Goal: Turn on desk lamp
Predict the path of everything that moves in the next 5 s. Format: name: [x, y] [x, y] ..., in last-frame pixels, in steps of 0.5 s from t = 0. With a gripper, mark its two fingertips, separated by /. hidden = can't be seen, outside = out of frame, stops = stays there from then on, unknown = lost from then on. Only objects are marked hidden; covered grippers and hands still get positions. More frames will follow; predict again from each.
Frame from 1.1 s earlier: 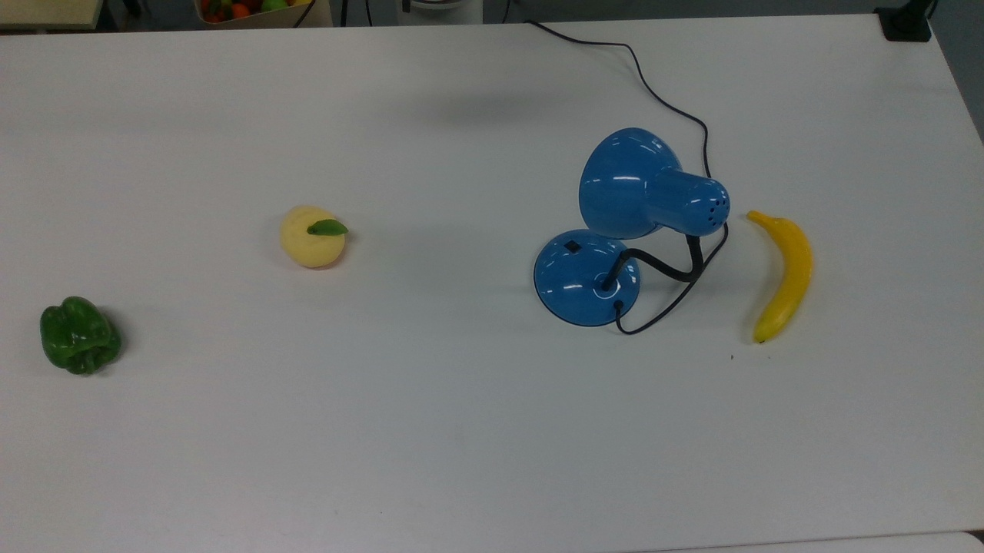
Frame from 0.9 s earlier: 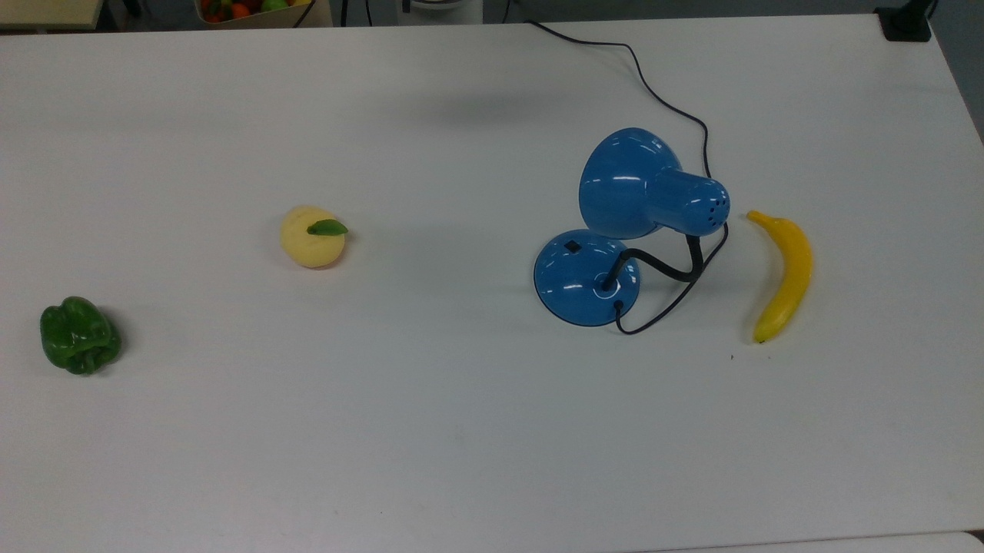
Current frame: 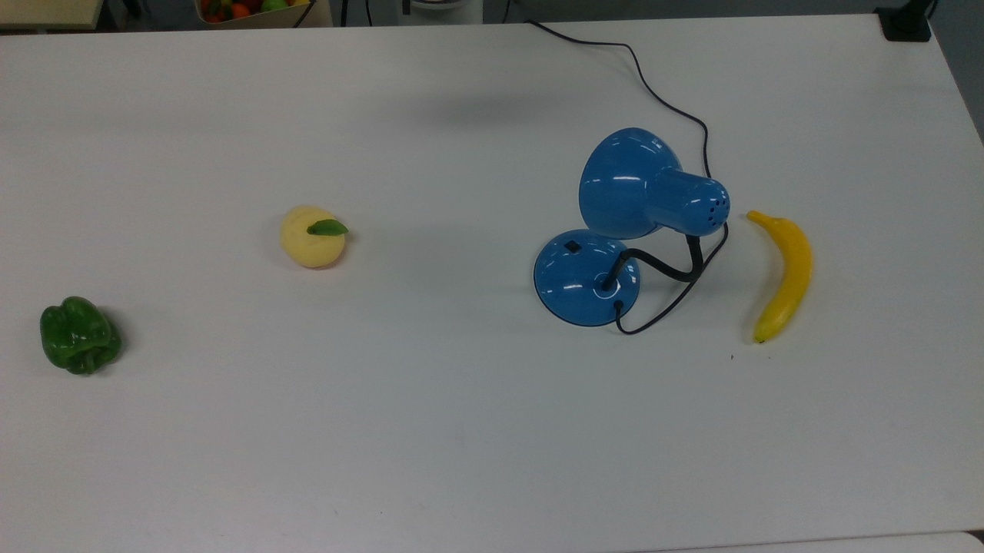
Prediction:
gripper: [318, 0]/[401, 11] [319, 2]/[398, 12] [354, 18]/[366, 19] [376, 48]/[377, 48] [447, 123]/[448, 123] [490, 181]/[491, 181] [536, 230]/[537, 230] [562, 242]/[562, 242] [569, 248]/[570, 248] stops

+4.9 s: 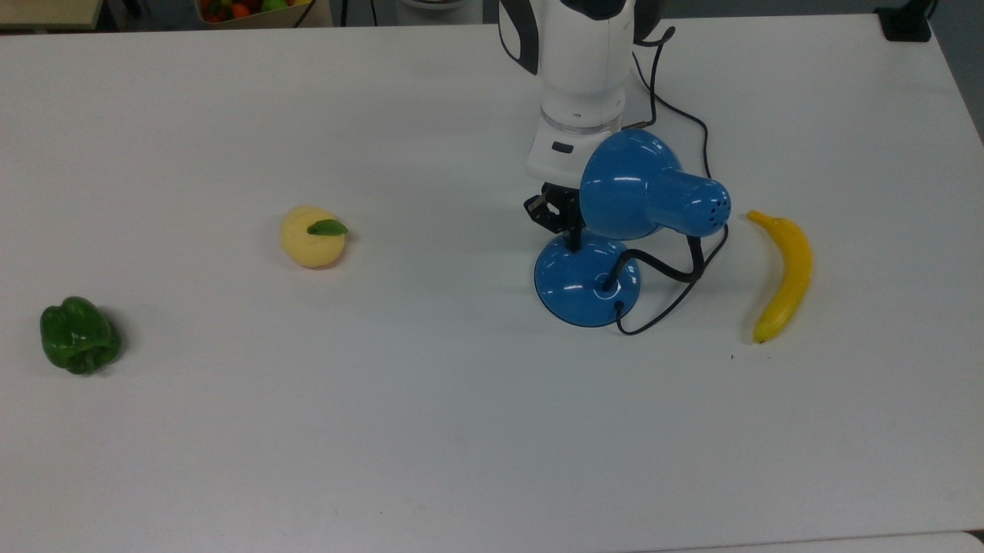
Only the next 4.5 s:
gripper: [573, 248]/[574, 248] [576, 248]/[577, 248] [578, 251]/[578, 251] [584, 262]/[585, 261] [573, 249]/[573, 249] [492, 193]/[493, 193] [395, 102]/[396, 102] [353, 34]/[357, 34] [313, 24]/[384, 33] [311, 21]/[392, 31]

